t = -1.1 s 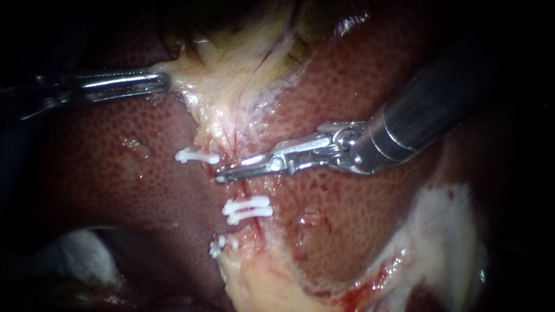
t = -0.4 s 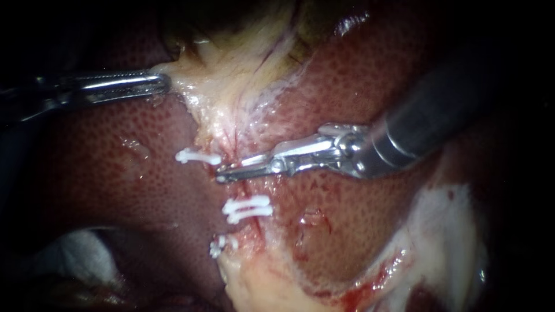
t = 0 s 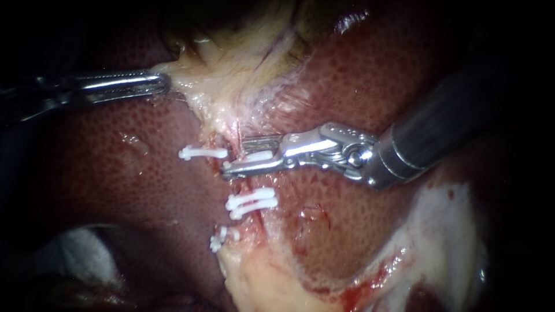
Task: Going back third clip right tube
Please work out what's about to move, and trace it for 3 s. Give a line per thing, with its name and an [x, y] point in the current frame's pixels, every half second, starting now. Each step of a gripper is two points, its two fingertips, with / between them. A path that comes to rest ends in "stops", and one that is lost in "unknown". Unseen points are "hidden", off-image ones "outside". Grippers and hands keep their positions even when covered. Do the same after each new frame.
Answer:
white surgical clip: [248, 161] [245, 167] [245, 166] [245, 168] [248, 169] [261, 172] [275, 174]
gallbladder: [242, 49] [241, 50] [241, 50] [241, 50] [242, 51] [249, 53] [257, 55]
left gripper: [169, 79]/[168, 88] [168, 79]/[167, 88] [166, 80]/[166, 89] [167, 80]/[166, 89] [171, 82]/[170, 91] [194, 92]/[193, 101] [227, 105]/[226, 114]
right gripper: [242, 142]/[223, 175] [242, 151]/[226, 186] [252, 147]/[251, 182] [297, 152]/[300, 193] [323, 150]/[328, 195] [331, 153]/[336, 200] [334, 152]/[338, 199]

